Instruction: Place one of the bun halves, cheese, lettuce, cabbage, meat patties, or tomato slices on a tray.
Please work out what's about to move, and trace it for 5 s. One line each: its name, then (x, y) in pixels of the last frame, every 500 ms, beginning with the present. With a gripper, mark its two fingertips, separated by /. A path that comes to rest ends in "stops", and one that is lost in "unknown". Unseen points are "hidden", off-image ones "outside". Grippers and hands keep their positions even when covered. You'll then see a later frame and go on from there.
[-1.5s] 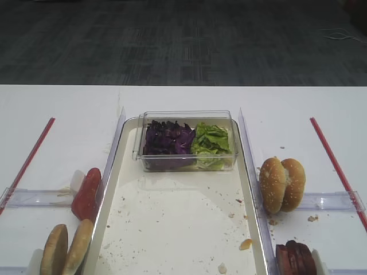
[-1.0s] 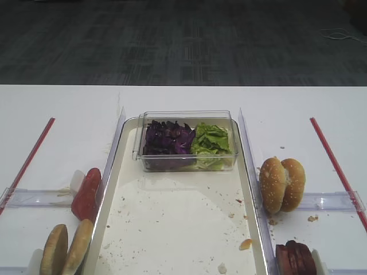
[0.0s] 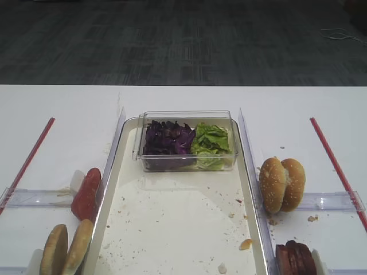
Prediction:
robot's left gripper: outside outside outside outside outside outside outside outside outside (6, 214)/(42, 220) (32, 214)/(67, 222)

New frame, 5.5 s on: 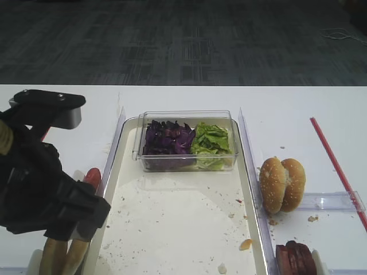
plain bun half: (77, 250) (77, 250) (76, 250) (73, 250) (70, 251) (68, 251) (67, 251) (67, 250) (65, 254) (65, 255) (66, 250)
plain bun half: (54, 253) (57, 253) (58, 253) (53, 254) (49, 254) (45, 254) (46, 254) (46, 254) (39, 259) (40, 260) (43, 257)
robot's left gripper: (52, 222)/(88, 232) (64, 239)/(98, 248) (80, 236)/(112, 244) (75, 238)/(106, 247) (54, 237)/(83, 249) (51, 239)/(80, 251) (50, 239)/(79, 252) (51, 238)/(79, 251) (51, 262)/(78, 273) (53, 263)/(76, 273) (63, 265)/(70, 268)

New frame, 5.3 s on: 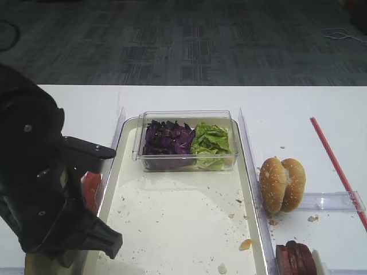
plain bun half: (67, 247) (84, 230) (101, 213) (117, 198) (136, 188) (170, 191) (184, 200) (184, 206) (183, 213) (192, 223) (198, 229)
robot's left gripper: (66, 259)/(72, 261) (66, 236)/(72, 238) (89, 227)/(95, 229) (111, 211)/(117, 212) (135, 200)/(141, 201) (160, 207)/(165, 208) (203, 198)/(208, 198) (183, 211)/(188, 211) (181, 222)/(186, 222) (156, 223)/(183, 224) (154, 222)/(182, 223)

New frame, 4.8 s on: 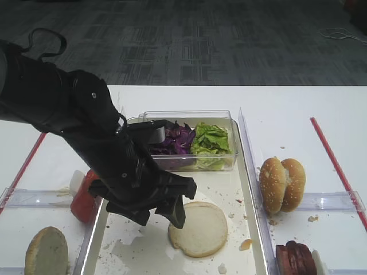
robot's left gripper: (153, 223)/(181, 224) (161, 197)/(190, 197) (161, 176)/(191, 175) (109, 180)/(138, 188) (79, 181)/(108, 192) (17, 166)/(50, 168) outside/(10, 166) outside outside outside outside

